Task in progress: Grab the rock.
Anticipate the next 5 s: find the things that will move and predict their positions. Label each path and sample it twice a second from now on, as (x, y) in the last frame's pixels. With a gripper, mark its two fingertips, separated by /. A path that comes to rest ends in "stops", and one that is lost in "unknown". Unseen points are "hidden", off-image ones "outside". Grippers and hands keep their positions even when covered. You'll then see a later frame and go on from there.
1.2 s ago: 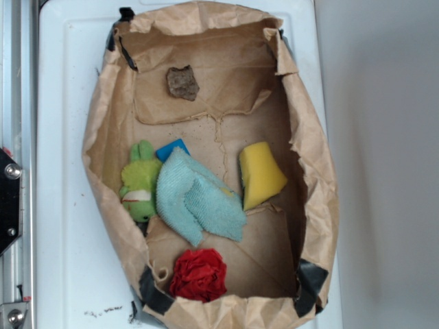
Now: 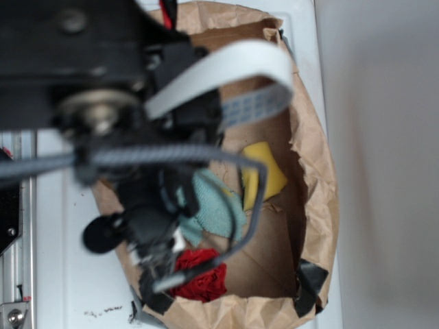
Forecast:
black robot gripper: (134, 182)/(189, 161) (186, 155)/(236, 126) (209, 144)/(250, 106) (192, 141)/(228, 99) (170, 128)/(197, 81) (207, 121)/(228, 73) (214, 119)/(237, 72) (207, 117)/(232, 72) (195, 117)/(223, 72) (175, 114)/(209, 72) (171, 113)/(206, 72)

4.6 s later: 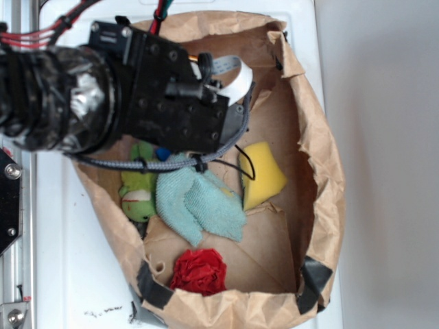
light blue cloth: (198, 197) (198, 197) (198, 197) (198, 197) (198, 197) (198, 197) (198, 197) (198, 197) (195, 200) (177, 205) (167, 213)
yellow sponge: (261, 175) (261, 175) (261, 175) (261, 175) (261, 175) (261, 175) (261, 175) (261, 175) (261, 175) (249, 170) (237, 165)
blue block: (174, 154) (174, 154) (174, 154) (174, 154) (174, 154) (174, 154) hidden hidden hidden hidden (192, 186)
black robot gripper: (171, 113)/(206, 72) (171, 113)/(206, 72) (168, 113)/(203, 73) (166, 113)/(202, 74) (167, 111)/(207, 76) (168, 108)/(218, 81) (169, 99)/(229, 87) (169, 95)/(230, 90) (157, 128)/(195, 134) (144, 154)/(167, 166) (146, 168)/(167, 180)

